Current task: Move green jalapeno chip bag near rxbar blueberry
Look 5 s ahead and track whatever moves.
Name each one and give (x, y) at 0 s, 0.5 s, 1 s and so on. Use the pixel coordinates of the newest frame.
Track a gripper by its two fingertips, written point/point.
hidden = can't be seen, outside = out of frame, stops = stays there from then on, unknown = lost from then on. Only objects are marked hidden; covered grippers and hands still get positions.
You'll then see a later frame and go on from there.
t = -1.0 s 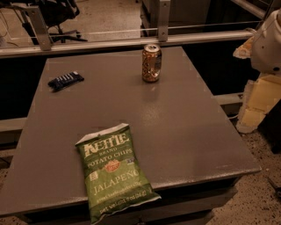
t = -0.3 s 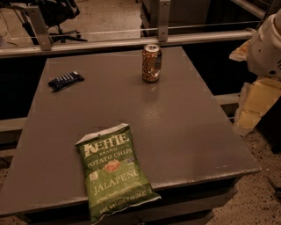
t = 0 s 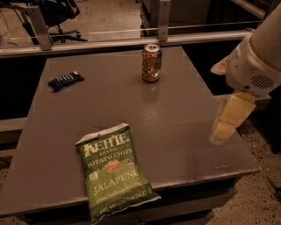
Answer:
green jalapeno chip bag: (113, 172) (113, 172) (113, 172) (113, 172) (113, 174) (113, 176) (119, 171) (131, 155) (142, 131) (142, 128) (132, 118)
robot gripper with yellow fingers: (216, 141)/(212, 71) (171, 159)/(174, 96) (144, 166)/(151, 111) (128, 167)/(137, 116) (124, 164)/(132, 121) (121, 163)/(127, 130) (126, 152)/(129, 135) (139, 125)/(139, 120) (155, 102)/(155, 96) (154, 99)/(154, 94) (143, 91)/(144, 86)

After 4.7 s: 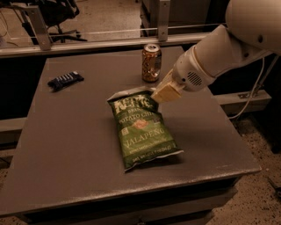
green jalapeno chip bag: (141, 127) (127, 114) (113, 100) (101, 91) (98, 89) (96, 86) (96, 85) (92, 87) (87, 91) stops
robot gripper with yellow fingers: (153, 98)/(153, 93) (139, 87)/(139, 83) (124, 77)/(125, 73) (111, 70)/(112, 66) (107, 71)/(108, 67) (108, 70)/(108, 66) (110, 70)/(110, 66) (108, 73)/(110, 65) (105, 79)/(119, 62) (107, 80)/(129, 56) (114, 74)/(132, 52)

